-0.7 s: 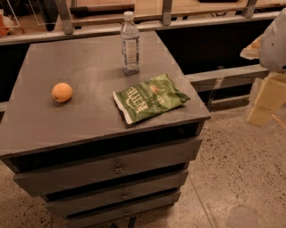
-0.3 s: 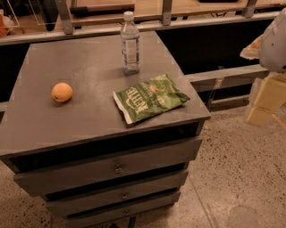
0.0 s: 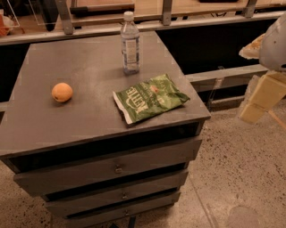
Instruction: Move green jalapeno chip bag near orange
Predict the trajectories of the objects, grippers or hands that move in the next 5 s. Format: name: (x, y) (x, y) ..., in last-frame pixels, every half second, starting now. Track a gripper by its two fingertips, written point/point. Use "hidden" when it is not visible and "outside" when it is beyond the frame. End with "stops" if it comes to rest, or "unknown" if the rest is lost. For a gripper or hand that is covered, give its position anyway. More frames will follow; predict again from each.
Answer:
green jalapeno chip bag: (149, 98) (149, 98) (149, 98) (149, 98) (149, 98) (149, 98) (148, 99) (146, 99) (145, 99) (141, 94) (131, 92)
robot gripper: (244, 122)/(240, 53) (215, 108)/(232, 55) (189, 91)/(217, 52) (163, 96)/(194, 58) (153, 97)/(185, 60) (154, 104)/(181, 67) (154, 106)/(176, 73) (152, 107)/(170, 79) (151, 108)/(164, 84) (147, 100)/(156, 87) (138, 96)/(146, 84)

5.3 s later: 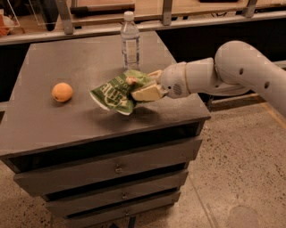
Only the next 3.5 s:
green jalapeno chip bag: (125, 91) (106, 96) (93, 95) (93, 92) (96, 91) stops
orange: (62, 92) (62, 92) (62, 92) (62, 92) (62, 92) (59, 93) (50, 97) (38, 108)
robot gripper: (132, 94)/(140, 81) (114, 98)/(122, 85) (101, 97)/(109, 84) (101, 94)/(110, 81) (104, 94)/(112, 81) (105, 96)/(115, 79) (105, 104)/(120, 72) (115, 97)/(136, 61)

